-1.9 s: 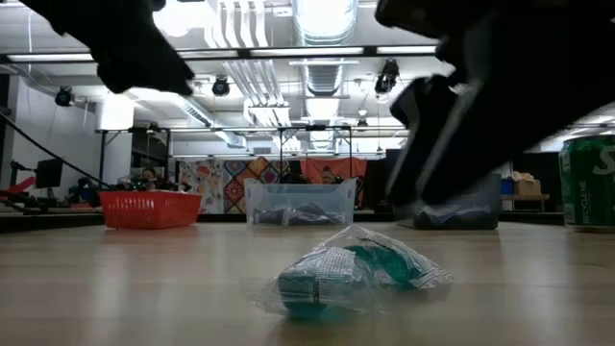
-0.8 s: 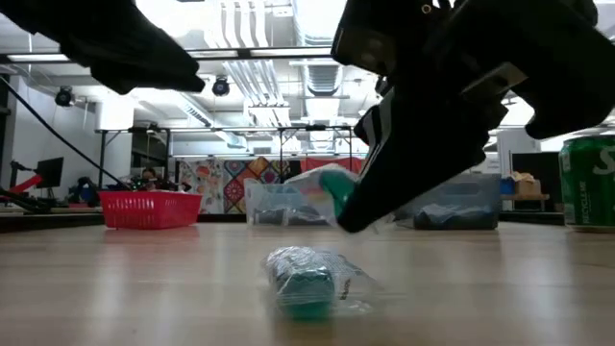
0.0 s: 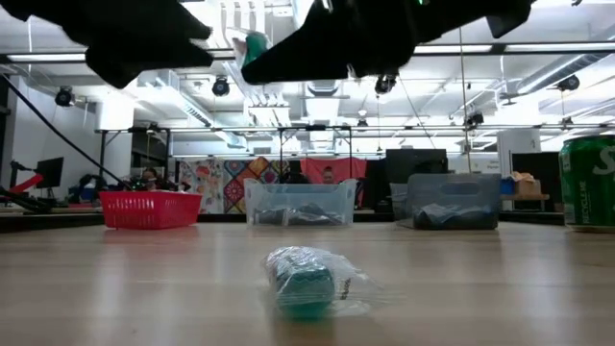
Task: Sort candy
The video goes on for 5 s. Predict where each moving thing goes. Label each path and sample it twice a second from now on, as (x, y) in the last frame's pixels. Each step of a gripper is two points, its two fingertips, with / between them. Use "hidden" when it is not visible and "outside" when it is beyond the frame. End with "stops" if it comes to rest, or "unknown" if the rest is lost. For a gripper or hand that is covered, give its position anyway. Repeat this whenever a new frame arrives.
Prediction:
teal candy in clear wrapper: (254, 51) (253, 49) (253, 52) (253, 56) (209, 112) (165, 168) hidden hidden hidden hidden hidden
teal candy in clear wrapper: (314, 284) (314, 284) (314, 284) (314, 284) (314, 284) (314, 284) (314, 284) (314, 284) (314, 284) (315, 281) (312, 259)
robot's left gripper: (208, 60)/(206, 38) (248, 43)/(253, 18) (257, 56)/(261, 33) (264, 48)/(264, 48) (243, 87)/(243, 87) (178, 145)/(178, 145) (155, 185)/(160, 187) (171, 159)/(180, 162) (190, 124)/(197, 123) (187, 112)/(190, 107) (179, 95)/(178, 85)
robot's right gripper: (251, 74)/(251, 74) (248, 71)/(248, 71) (248, 72)/(248, 72) (248, 77)/(249, 77) (292, 101)/(298, 100) (319, 111)/(324, 111) (324, 148)/(331, 144) (296, 98)/(316, 135) (370, 115)/(420, 146) (326, 186)/(390, 202) (266, 272)/(329, 277)

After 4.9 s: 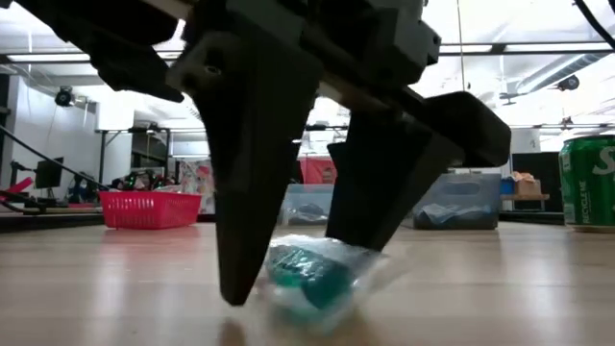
teal candy in clear wrapper: (318, 276) (285, 192) (253, 108) (226, 40) (225, 40) (225, 38) (228, 38) (238, 48) (251, 75) (208, 130) (164, 178)
robot's left gripper: (180, 100)/(180, 91) (157, 55)/(137, 36) (162, 30)/(132, 7) (209, 23)/(195, 0) (215, 45)/(205, 30) (203, 32)/(203, 31) (209, 29)/(209, 29) (216, 42)/(216, 42) (231, 74)/(231, 74) (178, 136)/(178, 136) (152, 167)/(152, 167)
robot's right gripper: (258, 274)/(335, 282) (266, 192)/(268, 192) (251, 74)/(252, 74) (218, 40)/(219, 40) (217, 42)/(217, 42) (216, 45)/(217, 45) (213, 42)/(223, 49) (215, 28)/(234, 42) (263, 18)/(279, 33) (321, 39)/(331, 45) (351, 115)/(357, 109)

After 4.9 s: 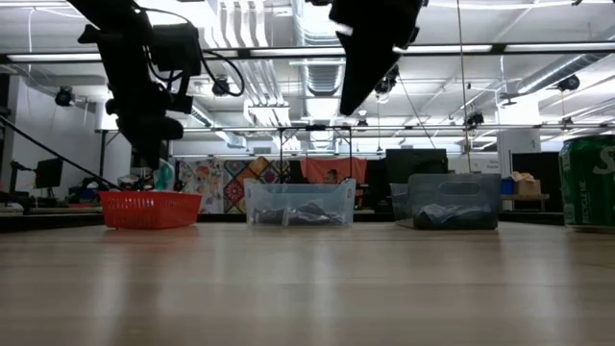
robot's left gripper: (153, 166)/(153, 166) (149, 166)/(153, 170) (137, 156)/(144, 161) (152, 81)/(144, 75) (141, 67)/(141, 67) (133, 56)/(133, 56) (144, 73)/(144, 73) stops
robot's right gripper: (348, 106)/(355, 101) (335, 135)/(337, 125) (349, 118)/(350, 118) (382, 73)/(376, 80) (437, 64)/(429, 72) (482, 65)/(470, 76) (491, 97)/(476, 99) (491, 104)/(476, 109) stops

